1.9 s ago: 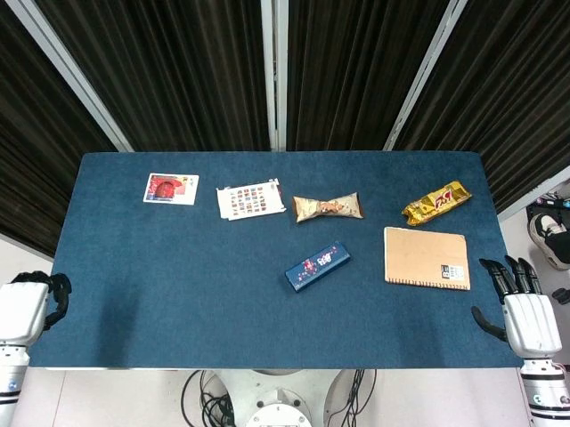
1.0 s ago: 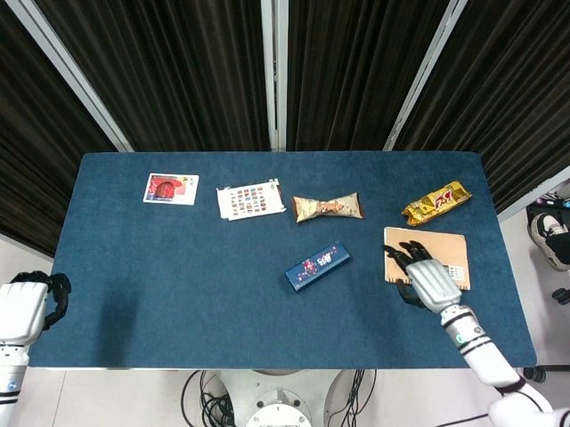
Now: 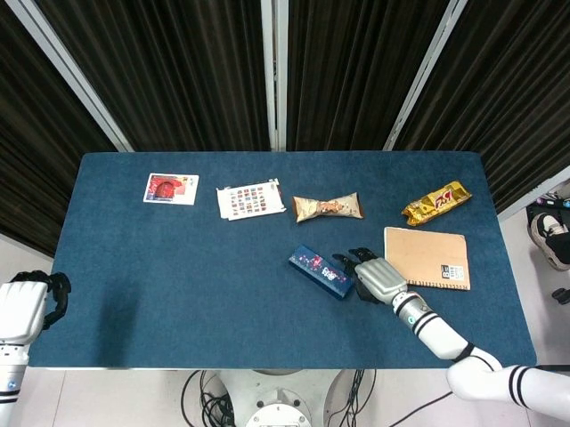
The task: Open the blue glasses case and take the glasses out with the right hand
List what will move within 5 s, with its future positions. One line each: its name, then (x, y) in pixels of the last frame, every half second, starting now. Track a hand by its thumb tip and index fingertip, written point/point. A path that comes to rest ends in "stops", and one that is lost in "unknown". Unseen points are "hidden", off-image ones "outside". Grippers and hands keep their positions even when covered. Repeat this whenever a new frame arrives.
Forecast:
blue glasses case: (322, 271) (300, 274) (294, 273) (294, 273) (294, 273) (292, 269) (292, 263) (291, 257) (288, 250) stops
right robot hand: (354, 277)/(334, 256) (319, 310)/(298, 291) (317, 294)/(292, 255) (305, 286)/(281, 255) (304, 283)/(280, 253) (300, 278)/(280, 252) (299, 270)/(281, 248) (294, 259)/(276, 236) (283, 246)/(263, 219) (295, 248)/(275, 221) (322, 263)/(300, 239)

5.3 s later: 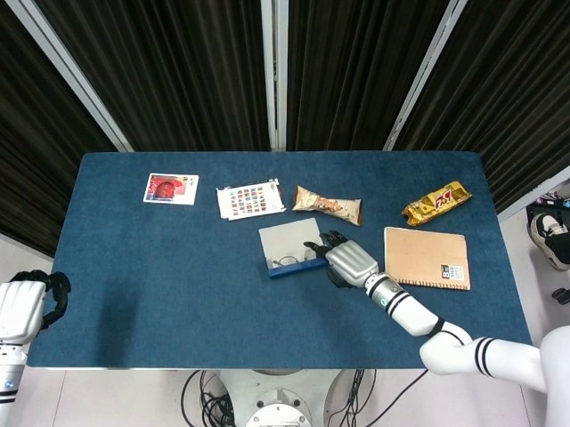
blue glasses case: (293, 247) (294, 276) (289, 294) (294, 302) (300, 310) (300, 310) (300, 302) (298, 281) (298, 260) stops
thin-framed glasses: (297, 260) (282, 280) (272, 290) (280, 292) (289, 295) (289, 295) (289, 288) (289, 267) (295, 259) (306, 294) (306, 294)
right robot hand: (328, 269)/(305, 244) (297, 294)/(271, 271) (274, 288)/(247, 265) (290, 282)/(264, 256) (304, 289)/(282, 264) (291, 289)/(277, 277) (291, 282)/(280, 272) (291, 262)/(281, 252) (293, 244)/(284, 233) (290, 244)/(277, 228) (298, 271)/(283, 250)

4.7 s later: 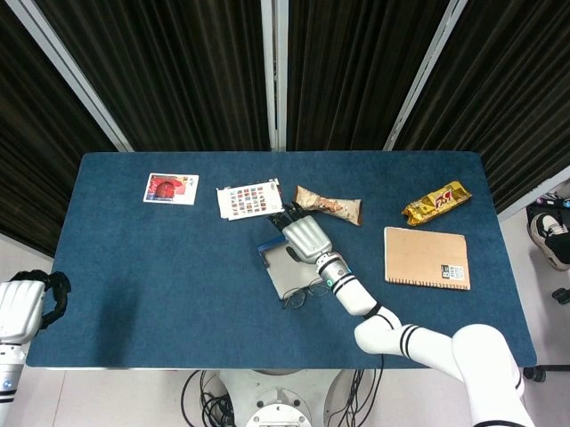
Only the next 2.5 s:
thin-framed glasses: (306, 294) (306, 294) (306, 294) (300, 296) (261, 317) (261, 315)
right robot hand: (288, 248)/(269, 217) (307, 292)/(295, 278) (307, 292)/(301, 286) (300, 294)/(297, 290) (256, 311)/(250, 307) (305, 292)/(272, 262)

